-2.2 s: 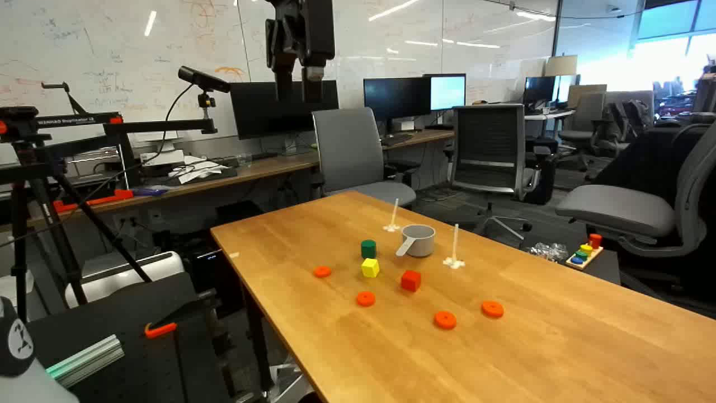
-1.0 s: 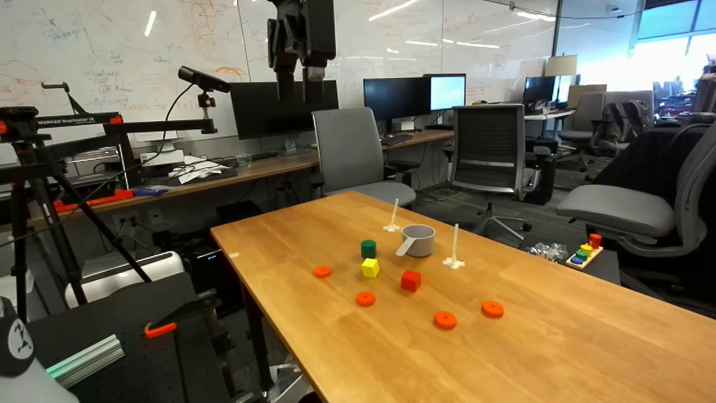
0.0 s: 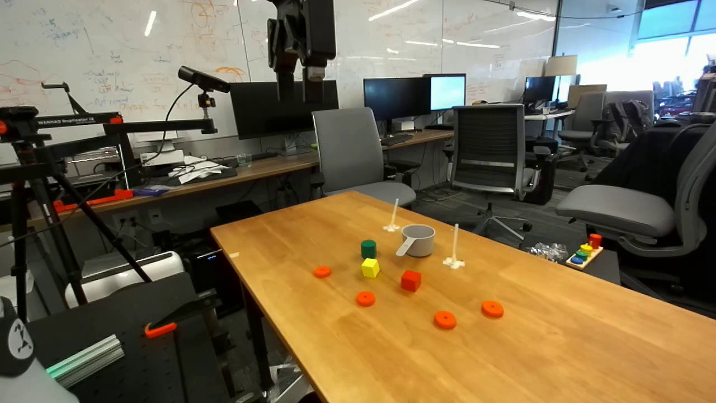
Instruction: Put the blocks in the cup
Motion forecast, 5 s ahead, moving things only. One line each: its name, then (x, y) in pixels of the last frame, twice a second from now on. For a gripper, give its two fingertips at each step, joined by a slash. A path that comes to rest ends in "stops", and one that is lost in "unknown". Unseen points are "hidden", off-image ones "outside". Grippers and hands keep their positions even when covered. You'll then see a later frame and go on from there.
gripper: (315, 103)/(289, 103) (334, 83)/(305, 87) (405, 49)/(367, 59) (437, 92)/(399, 96) (437, 147)/(399, 147) (435, 186)/(398, 183) (438, 195)/(400, 191) (430, 226)/(394, 218) (424, 260)/(390, 249) (432, 280)/(398, 268) (428, 281)/(395, 270)

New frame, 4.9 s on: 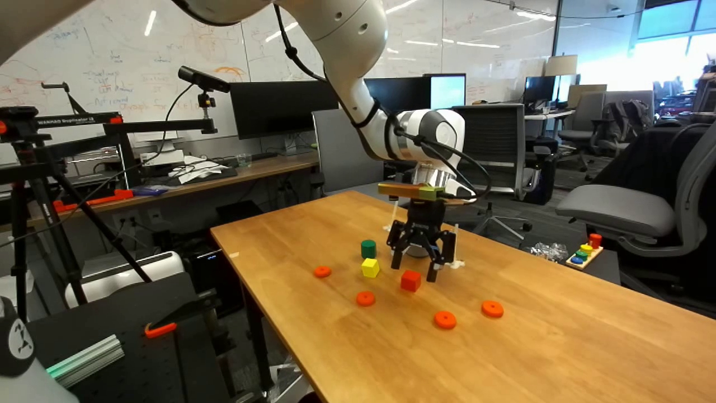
red cube block: (411, 281) (413, 281) (418, 280) (425, 279) (432, 230) (421, 202) (415, 190) (422, 191) (423, 205) (424, 228) (418, 241)
gripper: (431, 282)/(397, 271) (425, 283)/(396, 274) (425, 289)/(410, 285) (430, 286)/(415, 282) (441, 236)/(426, 234) (426, 208)/(411, 206) (419, 193)/(406, 193) (428, 192)/(415, 192) (429, 210)/(416, 209) (430, 217)/(414, 215) (436, 211)/(407, 208)

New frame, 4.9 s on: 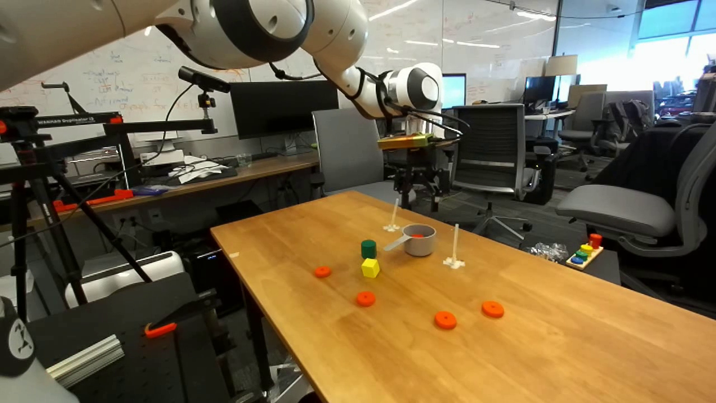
green cylinder block: (368, 250) (368, 250) (368, 250) (368, 250) (368, 250) (368, 250) (368, 250) (368, 250) (368, 250) (371, 250) (373, 236)
gripper: (434, 212)/(407, 210) (447, 224)/(414, 219) (420, 238)/(388, 232) (391, 243)/(360, 237) (382, 242)/(351, 236) (387, 246)/(356, 240) (381, 237)/(352, 233) (379, 238)/(350, 234) (385, 250)/(356, 246) (379, 251)/(365, 249) (381, 239)/(367, 237)

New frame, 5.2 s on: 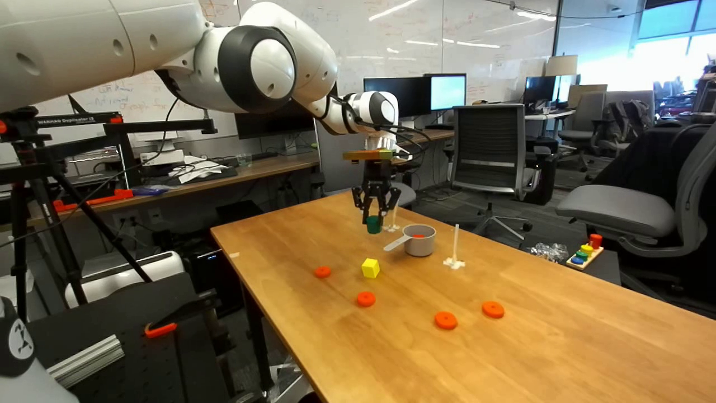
green cylinder block: (374, 225) (390, 201) (411, 204) (425, 233) stops
gripper: (381, 226)/(367, 225) (397, 201)/(383, 201) (418, 201)/(404, 202) (425, 210)/(399, 210) (406, 218)/(376, 215) (374, 228)/(346, 225) (359, 235)/(332, 232) (364, 251)/(335, 245) (370, 259)/(339, 254) (386, 257)/(353, 251) (396, 252)/(364, 248)

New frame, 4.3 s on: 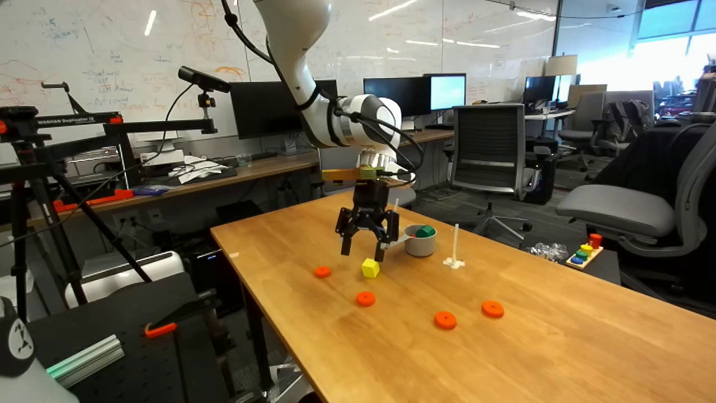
yellow cube block: (370, 268) (370, 268) (370, 268) (370, 268) (368, 267) (365, 266) (366, 256) (366, 224) (380, 207) (396, 198) (406, 203)
gripper: (379, 261)/(347, 256) (393, 251)/(361, 246) (395, 258)/(363, 253) (394, 258)/(362, 253) (388, 265)/(357, 259) (375, 268)/(361, 265) (374, 258)/(363, 256) (374, 227)/(364, 225) (386, 208)/(375, 207) (408, 197)/(396, 197) (415, 206)/(404, 205)

